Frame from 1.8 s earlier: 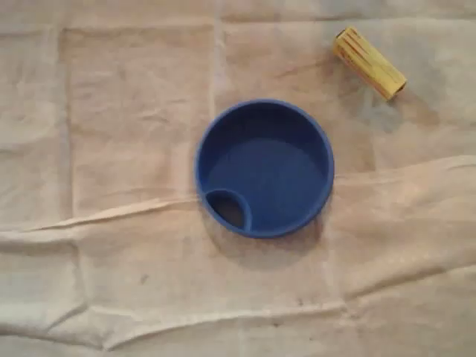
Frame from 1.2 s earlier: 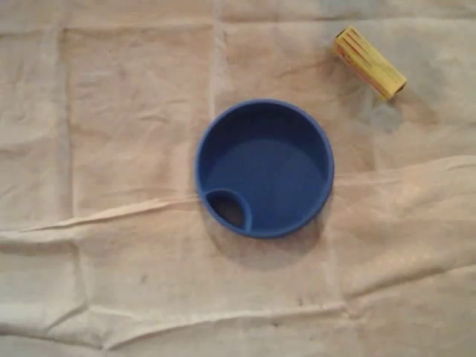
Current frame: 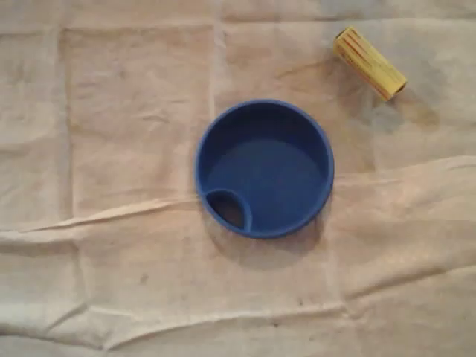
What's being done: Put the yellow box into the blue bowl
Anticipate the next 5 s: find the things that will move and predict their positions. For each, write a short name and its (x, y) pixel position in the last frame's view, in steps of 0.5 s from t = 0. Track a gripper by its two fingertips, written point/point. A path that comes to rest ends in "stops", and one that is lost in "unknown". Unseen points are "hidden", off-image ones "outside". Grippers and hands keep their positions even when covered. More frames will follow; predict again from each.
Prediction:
black robot gripper: outside outside (396, 11)/(404, 8) (393, 43)/(400, 39) (389, 62)/(396, 58) (365, 86)/(394, 60) (345, 95)/(389, 56) (355, 100)/(395, 57) (365, 109)/(399, 59) (370, 101)/(397, 57) (379, 84)/(397, 55)

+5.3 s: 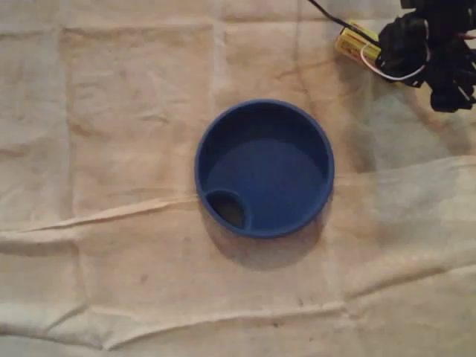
yellow box: (375, 54) (387, 60) (384, 58) (332, 109) (294, 147) (268, 170) (263, 172) (267, 186) (278, 185) stops
black robot gripper: (385, 72)/(396, 54) (401, 81)/(410, 60) (398, 74)/(413, 51) (340, 120)/(361, 99) (299, 160)/(318, 140) (270, 187)/(290, 167) (260, 187)/(288, 165) (239, 195)/(288, 168) (246, 169)/(291, 147) (277, 113)/(300, 101) outside

